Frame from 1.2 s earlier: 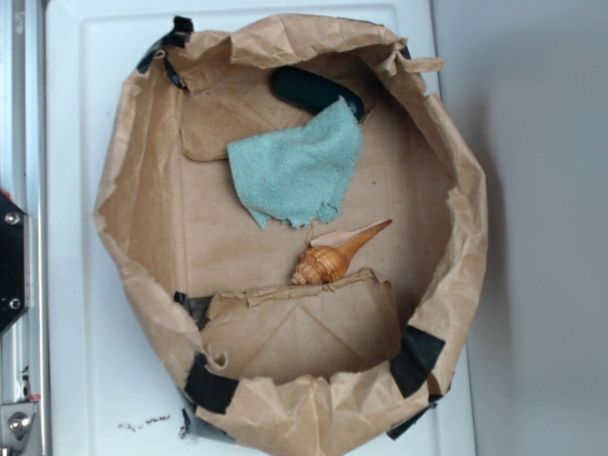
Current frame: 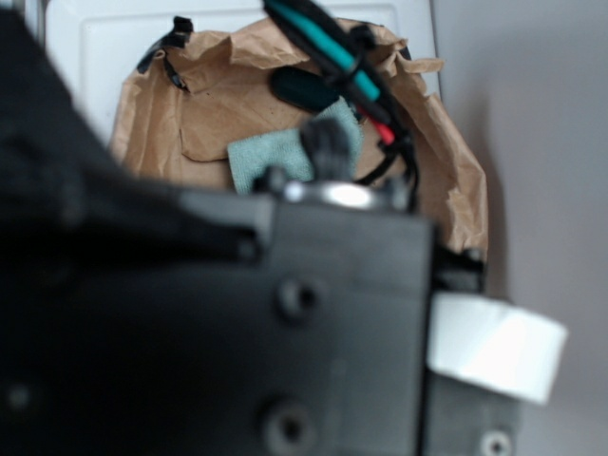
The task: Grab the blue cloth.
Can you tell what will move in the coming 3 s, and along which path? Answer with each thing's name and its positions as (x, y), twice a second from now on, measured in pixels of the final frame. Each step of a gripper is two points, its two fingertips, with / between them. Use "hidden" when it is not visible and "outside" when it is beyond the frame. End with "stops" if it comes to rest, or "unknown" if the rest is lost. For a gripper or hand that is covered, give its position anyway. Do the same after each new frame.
light blue cloth: (296, 169) (296, 169) (296, 169) (296, 169) (296, 169) (299, 176) (274, 198)
orange conch shell: hidden hidden (333, 254) (333, 254) (345, 252) (352, 247) (352, 245)
black robot gripper: outside outside (363, 321)/(366, 173) (290, 262)/(296, 140) (291, 244)/(296, 129) (290, 211)/(294, 165) (266, 207)/(269, 189)

